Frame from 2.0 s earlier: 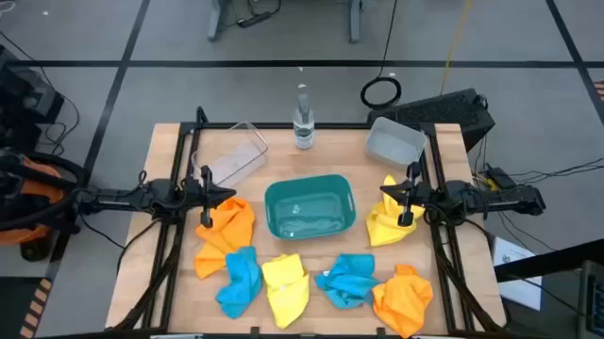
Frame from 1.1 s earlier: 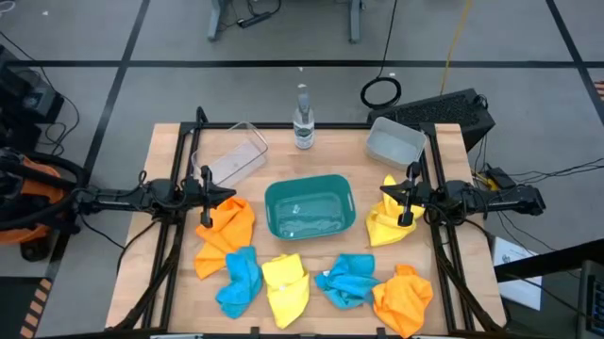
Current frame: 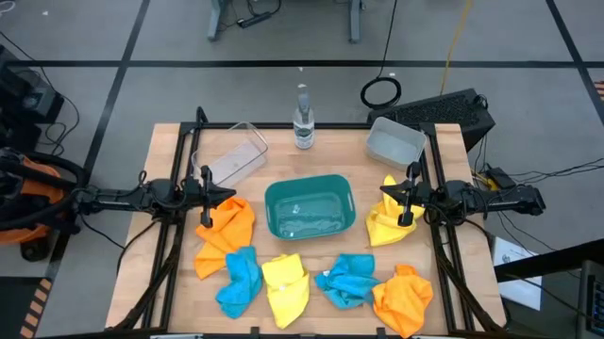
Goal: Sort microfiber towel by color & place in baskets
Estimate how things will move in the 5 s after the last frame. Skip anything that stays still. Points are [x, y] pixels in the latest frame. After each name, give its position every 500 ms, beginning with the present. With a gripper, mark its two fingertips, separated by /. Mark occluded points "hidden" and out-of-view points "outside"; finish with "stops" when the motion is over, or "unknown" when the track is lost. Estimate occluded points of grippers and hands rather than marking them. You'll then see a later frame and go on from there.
robot's right gripper: [380, 188]/[380, 188] [380, 188]/[380, 188] [380, 188]/[380, 188] [380, 191]/[380, 191] [390, 180]/[390, 180] [394, 162]/[394, 162] [373, 172]/[373, 172] [372, 191]/[372, 191] [383, 210]/[383, 208] [388, 219]/[394, 201] [380, 228]/[385, 208]

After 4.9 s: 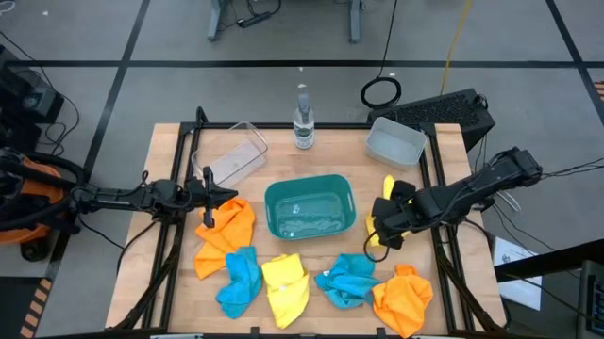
yellow microfiber towel: [393, 215] [393, 215] [393, 214] [390, 214] [375, 217] [358, 195] [313, 202] [268, 198] [257, 190] [259, 190] [261, 193]
robot's left gripper: [238, 194]/[238, 195] [238, 194]/[238, 195] [238, 194]/[238, 195] [238, 194]/[238, 195] [238, 193]/[238, 195] [234, 188]/[234, 189] [231, 180]/[230, 190] [242, 185]/[235, 211] [248, 183]/[244, 211] [265, 189]/[264, 220] [267, 197]/[267, 217]
robot's right gripper: [382, 226]/[387, 205] [386, 232]/[392, 213] [387, 233]/[393, 216] [385, 234]/[388, 227] [374, 226]/[375, 225] [362, 210]/[362, 209] [317, 217]/[317, 216] [274, 208]/[275, 207] [263, 201]/[263, 200] [260, 193]/[260, 192] [263, 197]/[266, 190]

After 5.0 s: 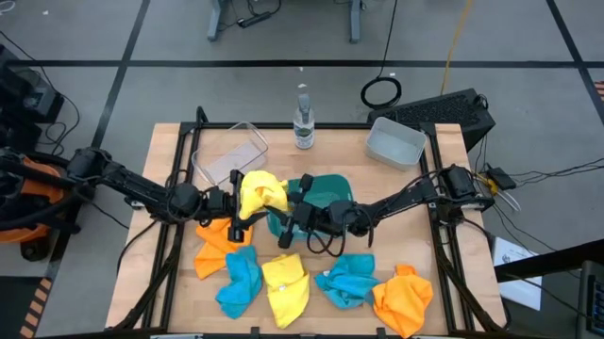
robot's left gripper: [267, 197]/[267, 217] [260, 216]/[260, 217] [261, 202]/[261, 203] [260, 194]/[260, 196] [260, 205]/[260, 206] [263, 207]/[263, 209] [263, 205]/[263, 206] [264, 201]/[263, 203] [263, 206]/[263, 208] [263, 209]/[262, 215] [258, 209]/[251, 231]
robot's right gripper: [263, 197]/[266, 190] [273, 207]/[283, 189] [289, 222]/[299, 207] [280, 219]/[291, 201] [264, 212]/[274, 189] [265, 210]/[274, 190] [280, 205]/[291, 188] [275, 229]/[285, 210] [262, 215]/[270, 193] [260, 212]/[263, 200] [263, 209]/[264, 207]

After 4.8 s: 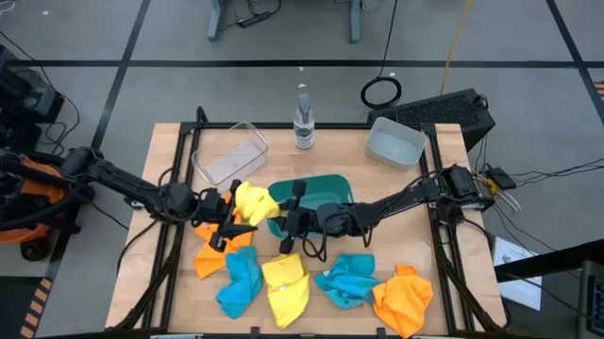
yellow microfiber towel: [256, 203] [263, 206] [267, 217] [264, 237] [266, 222] [266, 218] [268, 217] [276, 211] [286, 202] [308, 184] [368, 135]
robot's left gripper: [262, 212]/[257, 229] [246, 207]/[239, 228] [242, 204]/[235, 227] [248, 227]/[238, 249] [253, 227]/[250, 237] [258, 225]/[258, 226] [262, 221]/[262, 222] [264, 221]/[263, 225] [259, 219]/[255, 237] [251, 215]/[246, 235] [251, 215]/[247, 235]
robot's right gripper: [261, 209]/[262, 206] [273, 207]/[274, 204] [279, 219]/[279, 216] [272, 233]/[273, 230] [272, 218]/[273, 214] [266, 228]/[268, 214] [266, 229]/[269, 208] [267, 217]/[267, 213] [271, 213]/[271, 210] [310, 178]/[312, 176] [372, 137]/[374, 135]

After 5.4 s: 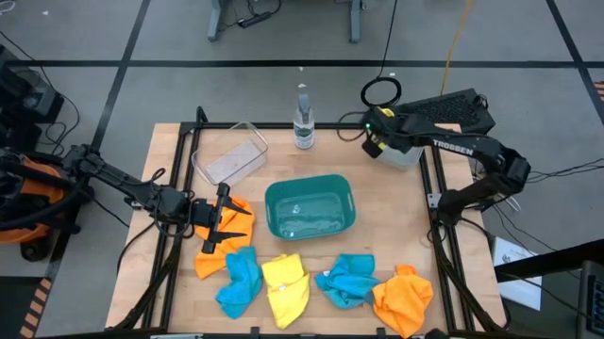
yellow microfiber towel: [385, 125] [393, 137] stops
robot's left gripper: [251, 215]/[247, 235] [252, 216]/[247, 236] [256, 222]/[250, 242] [255, 223]/[248, 243] [255, 223]/[248, 243] [255, 223]/[248, 243] [255, 223]/[248, 243] [254, 225]/[248, 245] [259, 246]/[250, 266] [274, 275]/[266, 294] [281, 283]/[276, 306]
robot's right gripper: [384, 128]/[385, 127] [389, 135]/[390, 134] [387, 141]/[398, 133] [388, 139]/[403, 130] [384, 139]/[385, 139] [383, 138]/[384, 138] [391, 137]/[391, 137] [392, 139]/[392, 139] [369, 165]/[370, 165] [349, 220]/[349, 219] [336, 259]/[336, 259]

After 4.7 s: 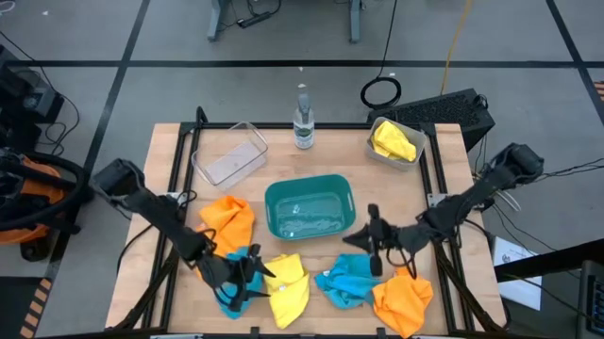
yellow microfiber towel: [286, 288] [288, 285] [290, 282] [288, 282] [290, 280] [288, 279] [287, 279] [286, 281] [293, 276] [320, 239] [359, 178]
robot's left gripper: [276, 277]/[270, 296] [283, 284]/[278, 310] [288, 278]/[288, 296] [287, 289]/[286, 292] [287, 288]/[286, 290] [286, 292]/[285, 293] [286, 289]/[285, 290] [287, 292]/[286, 294] [291, 285]/[286, 301] [287, 252]/[289, 269] [293, 235]/[295, 250]
robot's right gripper: [342, 241]/[342, 241] [332, 262]/[332, 262] [327, 266]/[327, 266] [330, 275]/[330, 274] [312, 298]/[309, 277] [287, 300]/[287, 272] [291, 298]/[291, 272] [289, 293]/[289, 282] [293, 285]/[293, 283] [327, 244]/[327, 243] [360, 186]/[361, 185]

